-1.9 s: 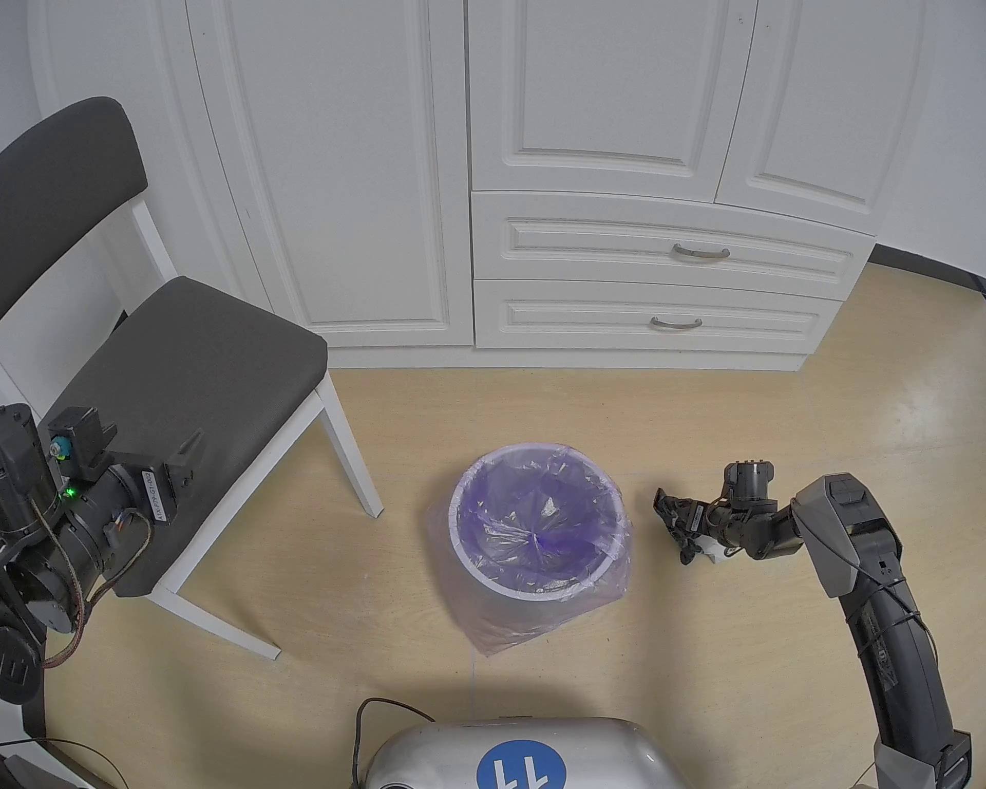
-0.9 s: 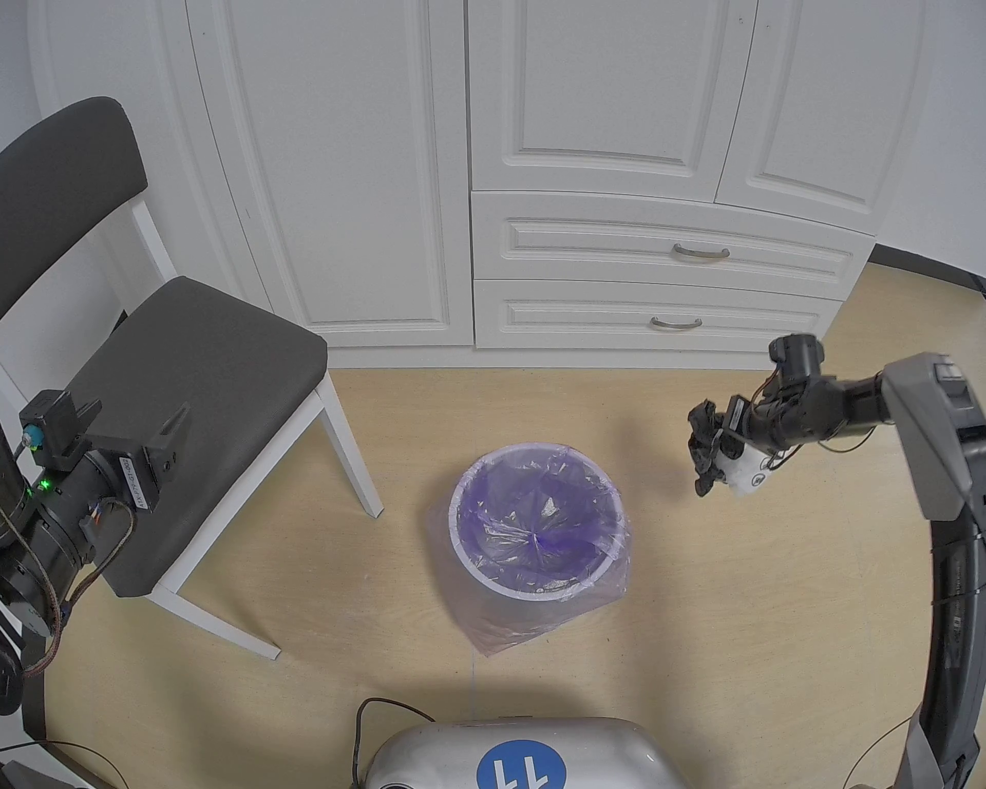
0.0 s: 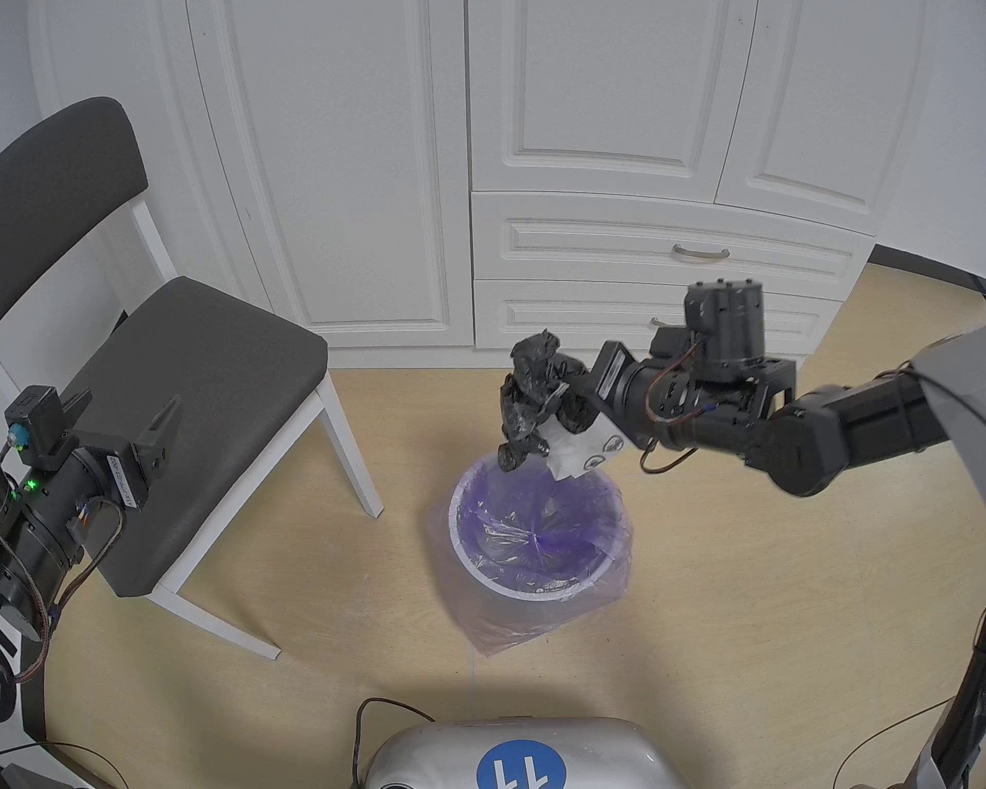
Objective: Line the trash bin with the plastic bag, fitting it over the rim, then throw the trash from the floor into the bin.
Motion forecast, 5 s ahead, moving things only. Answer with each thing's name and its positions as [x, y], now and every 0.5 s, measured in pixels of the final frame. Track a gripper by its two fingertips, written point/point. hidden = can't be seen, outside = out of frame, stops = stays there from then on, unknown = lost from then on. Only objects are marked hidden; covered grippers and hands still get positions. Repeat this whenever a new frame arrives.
crumpled black plastic bag: [533, 398] [505, 476] [510, 516] [508, 544] [506, 541] [506, 539] [500, 545] stops
white printed wrapper: [578, 439] [541, 510] [542, 547] [542, 563] [540, 561] [542, 559] [547, 558] [552, 558] stops
robot's left gripper: [90, 397]/[176, 405] [94, 401]/[181, 411] [107, 413]/[196, 428] [109, 416]/[197, 431] [113, 418]/[202, 434] [117, 419]/[207, 437] stops
robot's right gripper: [561, 388]/[564, 391] [524, 469]/[527, 471] [526, 512]/[528, 514] [525, 563]/[529, 565] [520, 523]/[523, 524] [520, 529]/[523, 530] [515, 528]/[529, 535] [498, 520]/[547, 542] [489, 513]/[538, 533] [480, 550]/[537, 551] [476, 544]/[536, 532]

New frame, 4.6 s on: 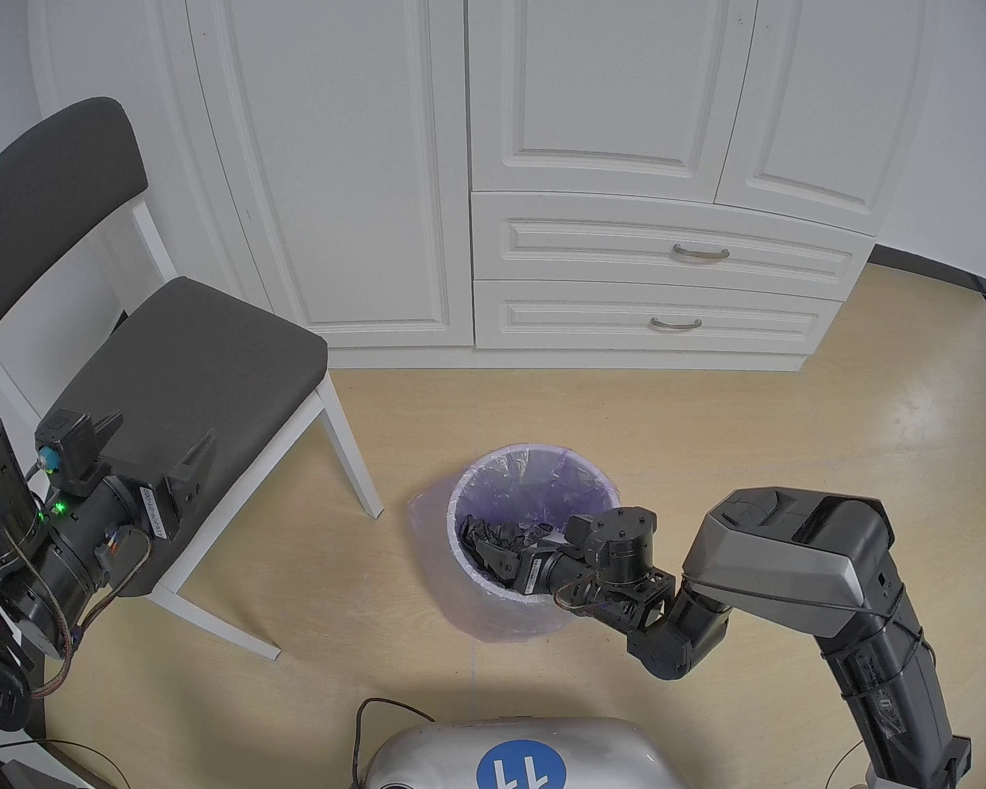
robot's left gripper: [121, 420]/[211, 439] [123, 420]/[213, 439] [125, 421]/[216, 441] [121, 417]/[211, 436] [105, 404]/[196, 423] [34, 442]/[116, 452] outside/[46, 489] outside outside outside outside
robot's right gripper: [481, 545]/[538, 543] [475, 541]/[535, 523] [482, 543]/[545, 513] [552, 409]/[623, 387] [723, 313]/[788, 316] [839, 352]/[893, 368] [941, 370]/[980, 390] outside outside outside outside

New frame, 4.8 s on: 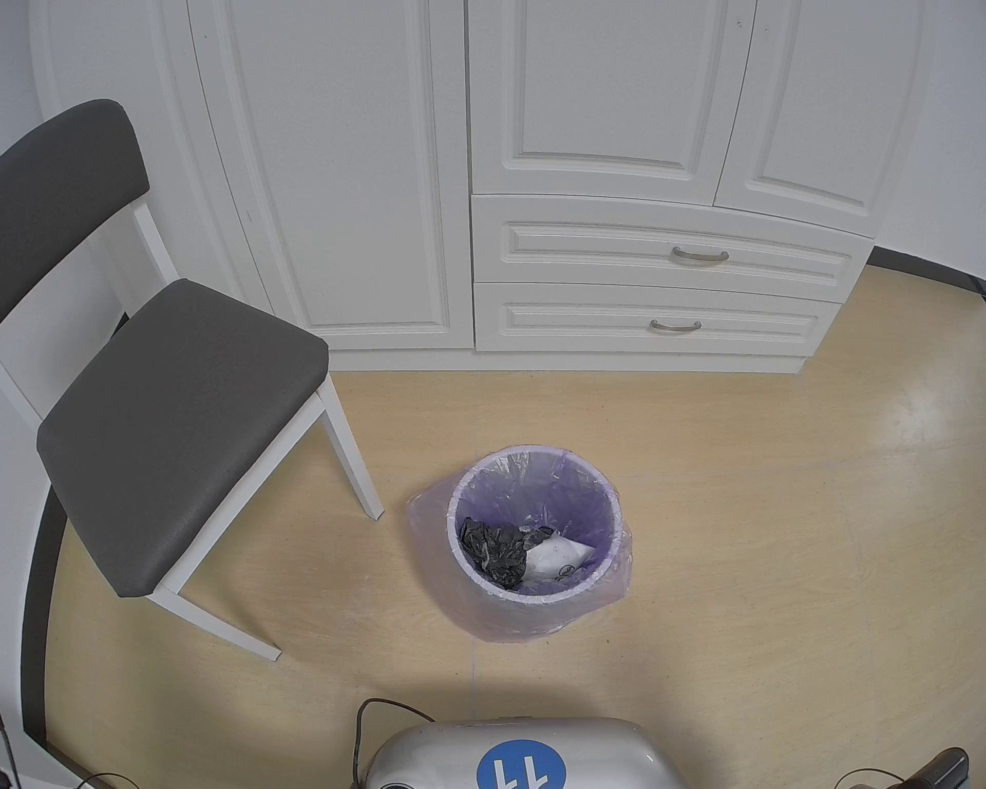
robot's left gripper: outside outside outside/[52, 652] [24, 651]/[92, 680] [23, 652]/[91, 680] [41, 664]/[111, 697] stops
robot's right gripper: outside outside outside outside outside outside [948, 640]/outside [926, 662]/[976, 628] [920, 669]/[973, 634] stops

